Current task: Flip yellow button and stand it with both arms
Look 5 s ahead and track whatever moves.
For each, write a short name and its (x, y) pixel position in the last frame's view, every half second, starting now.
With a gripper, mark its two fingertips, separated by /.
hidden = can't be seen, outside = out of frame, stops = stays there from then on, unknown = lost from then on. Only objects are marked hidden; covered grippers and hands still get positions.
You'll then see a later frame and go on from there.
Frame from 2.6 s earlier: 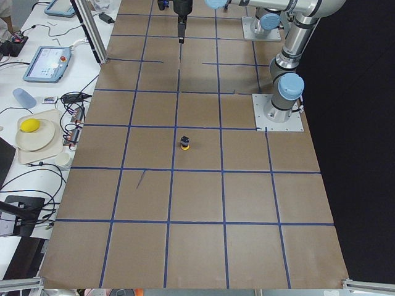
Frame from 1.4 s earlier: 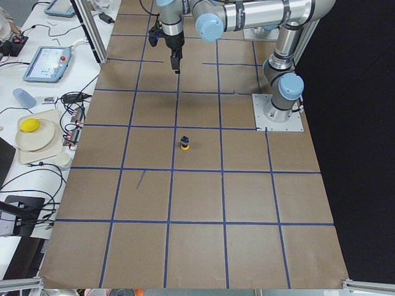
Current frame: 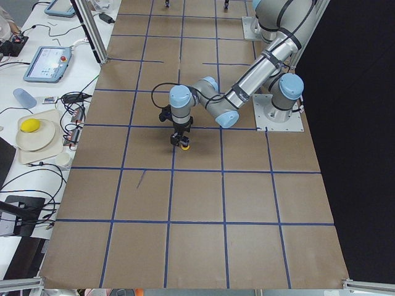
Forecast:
yellow button with black body: (185, 143) (185, 127) (186, 112) (187, 98) hidden hidden hidden hidden hidden hidden hidden
robot's left gripper: (179, 147)/(188, 134) (182, 146)/(187, 139) (183, 137)/(186, 132) (185, 93)/(187, 87) (187, 41)/(187, 34) (194, 1)/outside outside stops

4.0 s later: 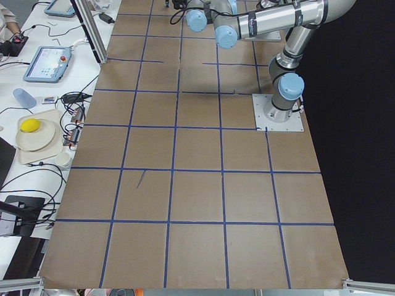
robot's left gripper: outside outside outside outside outside outside outside (185, 25)/(184, 7) (179, 53)/(180, 38) (179, 56)/(181, 44) (181, 52)/(183, 40)

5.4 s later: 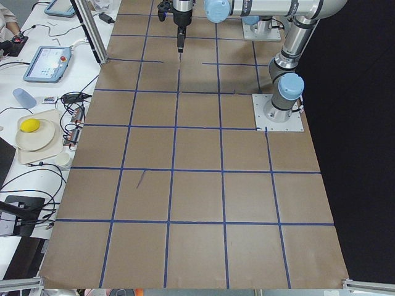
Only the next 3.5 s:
robot's right gripper: outside (190, 1)/outside (192, 2)/outside outside outside outside outside outside

